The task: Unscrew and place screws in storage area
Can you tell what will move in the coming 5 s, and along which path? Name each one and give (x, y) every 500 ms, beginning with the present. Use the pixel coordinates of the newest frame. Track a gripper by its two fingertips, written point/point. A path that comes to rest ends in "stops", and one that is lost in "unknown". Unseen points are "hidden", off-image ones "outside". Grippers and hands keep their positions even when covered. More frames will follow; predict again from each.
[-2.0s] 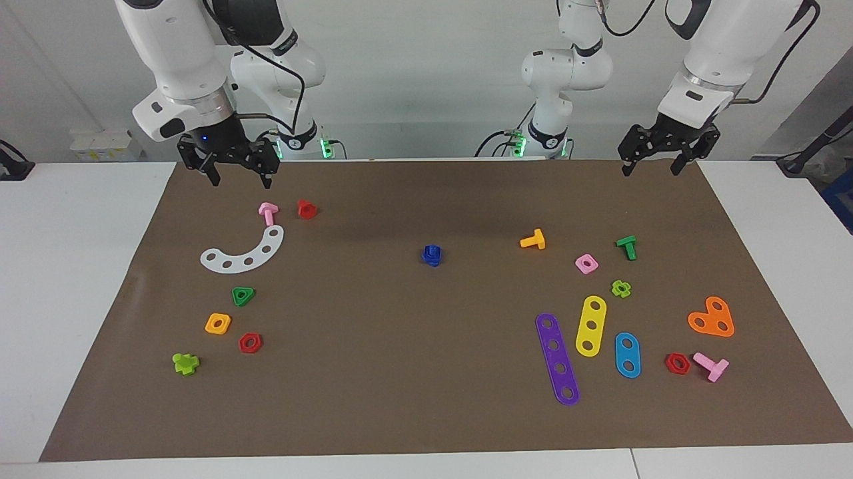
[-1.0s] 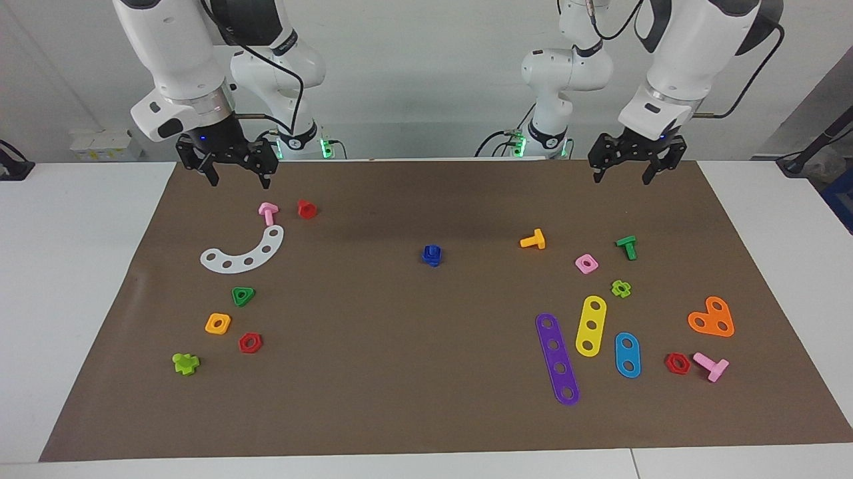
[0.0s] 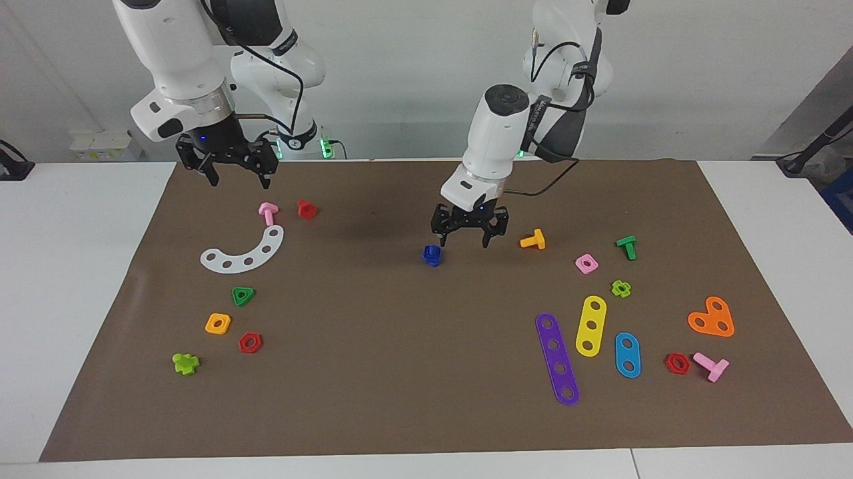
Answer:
blue square nut: (432, 253) (432, 253) (432, 253) (432, 253) (432, 253) (433, 254) (437, 251) (521, 282) (547, 281) stops
robot's left gripper: (443, 244)/(481, 245) (412, 258)/(448, 260) (412, 256)/(445, 259) (416, 256)/(444, 258) (422, 258)/(439, 259) (423, 257)/(440, 258) (434, 260)/(452, 260) (510, 287)/(529, 286) (535, 283)/(553, 283) (537, 282)/(565, 281) (557, 280)/(592, 278)
robot's right gripper: (218, 182)/(265, 185) (218, 182)/(265, 185) (218, 182)/(265, 185) (218, 182)/(265, 185) (218, 182)/(265, 185) (218, 182)/(265, 185) (218, 182)/(265, 185) (218, 183)/(265, 186) (283, 199)/(328, 200) (341, 230)/(383, 231) (374, 251)/(412, 253)

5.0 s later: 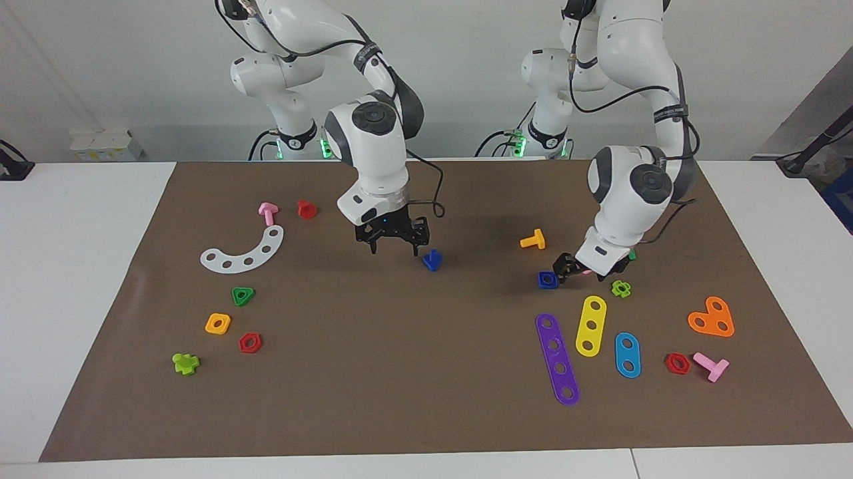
blue triangular-head screw: (432, 261) (432, 261) (432, 261) (432, 261) (432, 261) (396, 273) (357, 286) (320, 298) (303, 304) stops
robot's left gripper: (560, 280)/(596, 277) (601, 249)/(637, 245) (619, 210)/(658, 207) (625, 176)/(666, 172) (642, 176)/(679, 168) (629, 179)/(669, 173) (619, 181)/(661, 177) (618, 181)/(660, 178) (614, 181)/(655, 179) (627, 167)/(671, 165) (644, 170)/(690, 167)
robot's right gripper: (375, 251)/(413, 254) (387, 252)/(424, 255) (407, 254)/(441, 254) (420, 257)/(449, 255) (422, 258)/(442, 257) (426, 259)/(433, 259) (367, 280)/(374, 281) (309, 296)/(317, 297) (296, 300)/(303, 300) (281, 300)/(301, 302) (258, 279)/(298, 284)

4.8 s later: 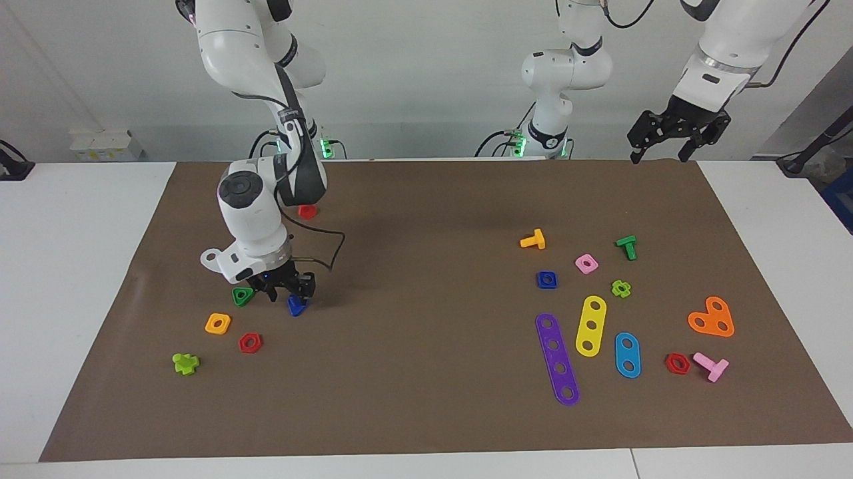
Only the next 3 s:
robot's left gripper: (643, 158)/(688, 156) (636, 183)/(681, 181) (639, 179)/(684, 176) (644, 190)/(690, 187) (643, 190)/(690, 188) (633, 191)/(678, 190) (628, 190)/(672, 189)
robot's right gripper: (269, 295)/(304, 299) (246, 251)/(288, 255) (210, 205)/(258, 207) (215, 192)/(263, 192) stops

